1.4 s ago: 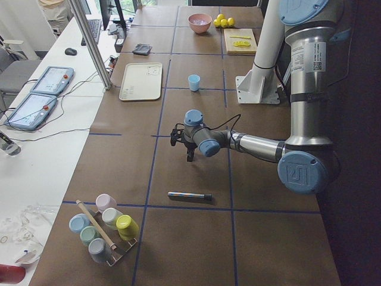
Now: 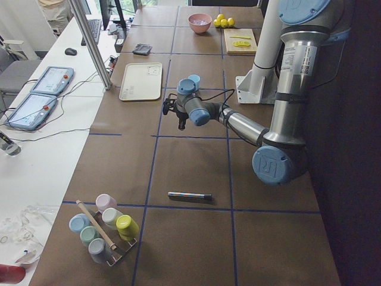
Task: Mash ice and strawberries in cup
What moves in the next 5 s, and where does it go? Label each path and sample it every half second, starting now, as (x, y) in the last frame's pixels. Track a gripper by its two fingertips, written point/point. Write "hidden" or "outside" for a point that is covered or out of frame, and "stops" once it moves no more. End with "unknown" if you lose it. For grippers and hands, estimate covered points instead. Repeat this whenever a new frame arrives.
robot's left gripper: (182, 130)/(183, 126) (179, 106)/(180, 102) (188, 87)/(188, 83) (194, 79)/(194, 75) (194, 76)/(193, 73) (194, 76)/(193, 71) (195, 81)/(194, 72) (186, 104)/(188, 94) (174, 141)/(180, 129) (172, 184)/(179, 168) (172, 204)/(177, 187)

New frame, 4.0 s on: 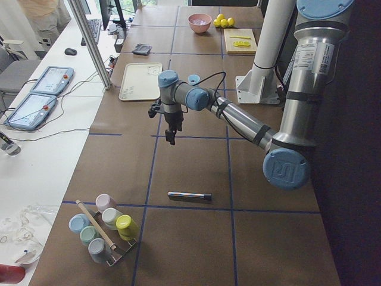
steel muddler with black tip: (190, 195) (190, 195) (190, 195) (190, 195) (190, 195) (190, 195) (190, 195) (188, 192) (184, 181) (180, 171) hidden
robot's left gripper: (173, 143)/(180, 130) (172, 185)/(179, 170) (172, 204)/(177, 187) (174, 205)/(176, 190) (175, 205)/(178, 190) (178, 203)/(180, 188) (180, 202)/(182, 188) (180, 202)/(182, 190) (180, 200)/(182, 191) (175, 183)/(177, 179) (162, 137)/(165, 133)

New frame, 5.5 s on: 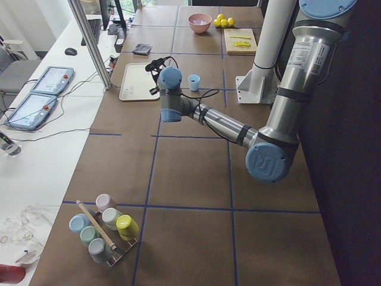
steel muddler with black tip: hidden hidden (193, 59) (192, 62) (192, 65) (192, 68) (192, 71) (192, 70) (192, 67) (192, 65) (192, 62)
robot's left gripper: (159, 88)/(164, 86) (175, 52)/(179, 50) (191, 47)/(195, 46) (187, 53)/(191, 51) (185, 57)/(189, 56) (189, 59)/(193, 57) (189, 61)/(193, 60) (189, 67)/(193, 65) (190, 65)/(194, 64) (188, 55)/(192, 54) (188, 46)/(192, 45)

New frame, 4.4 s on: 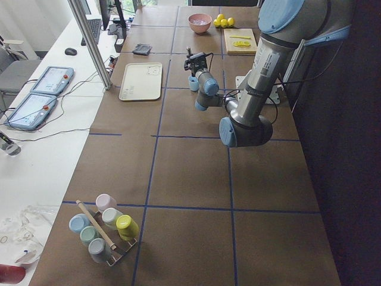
steel muddler with black tip: (192, 65) (192, 62) (193, 59) (192, 63) (190, 89) (187, 115) (185, 140) (185, 157) (186, 175) (185, 191) (187, 194)
robot's left gripper: (188, 57)/(192, 55) (187, 48)/(192, 46) (191, 39)/(195, 38) (184, 57)/(188, 55) (175, 78)/(179, 75) (168, 108)/(171, 105) (176, 141)/(179, 138) (180, 159)/(182, 154) (177, 179)/(178, 174) (176, 195)/(177, 190) (180, 195)/(181, 190)

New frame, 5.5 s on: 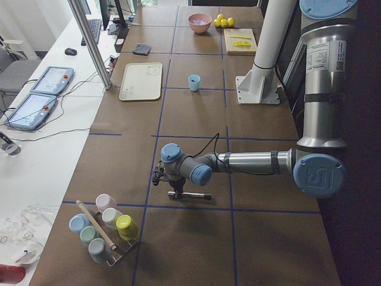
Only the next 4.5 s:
robot's left gripper: (181, 198)/(182, 193) (179, 199)/(181, 190) (177, 197)/(181, 181) (174, 191)/(179, 175) (165, 204)/(171, 184) (164, 207)/(168, 186) (164, 207)/(168, 185) (165, 209)/(169, 187) (167, 210)/(171, 189) (168, 211)/(172, 190)

